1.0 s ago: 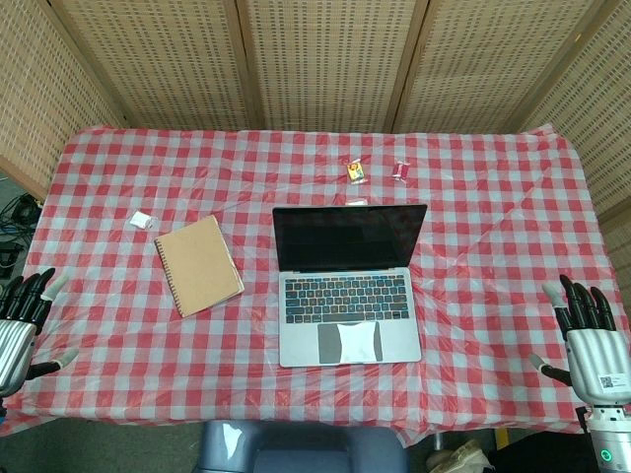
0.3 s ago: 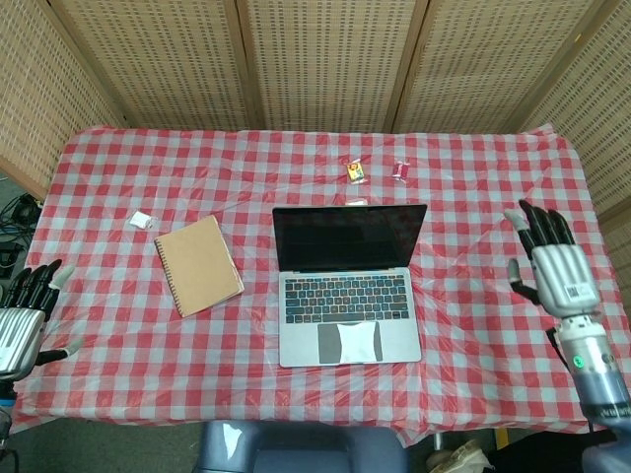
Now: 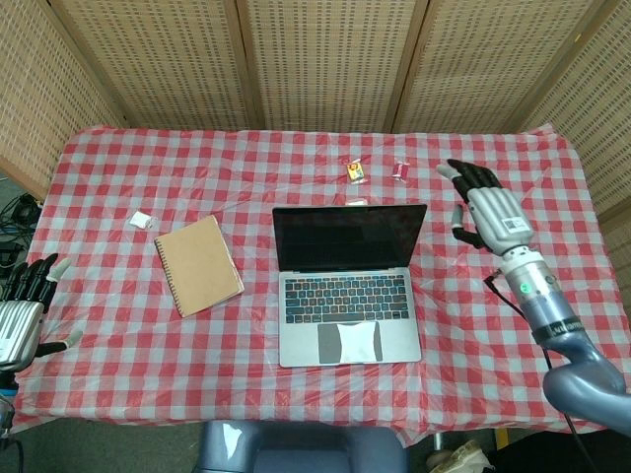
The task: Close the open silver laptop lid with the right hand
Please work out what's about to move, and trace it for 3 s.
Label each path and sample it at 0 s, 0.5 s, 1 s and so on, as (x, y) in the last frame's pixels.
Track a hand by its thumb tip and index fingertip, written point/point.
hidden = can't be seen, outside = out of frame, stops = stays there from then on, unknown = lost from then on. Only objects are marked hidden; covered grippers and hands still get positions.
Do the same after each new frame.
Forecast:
silver laptop: (348, 286) (348, 286) (348, 287) (345, 302) (345, 320) stops
left robot hand: (80, 332)/(69, 259) (79, 327)/(66, 255) (75, 327)/(61, 254) (73, 326)/(57, 253) (75, 327)/(61, 254) (78, 328)/(65, 256) (81, 329)/(71, 256)
right robot hand: (458, 205)/(439, 168) (386, 198)/(368, 186) (379, 207)/(364, 207) (373, 228)/(358, 231) (361, 283)/(349, 289) (381, 319)/(370, 325) (396, 329)/(386, 333)

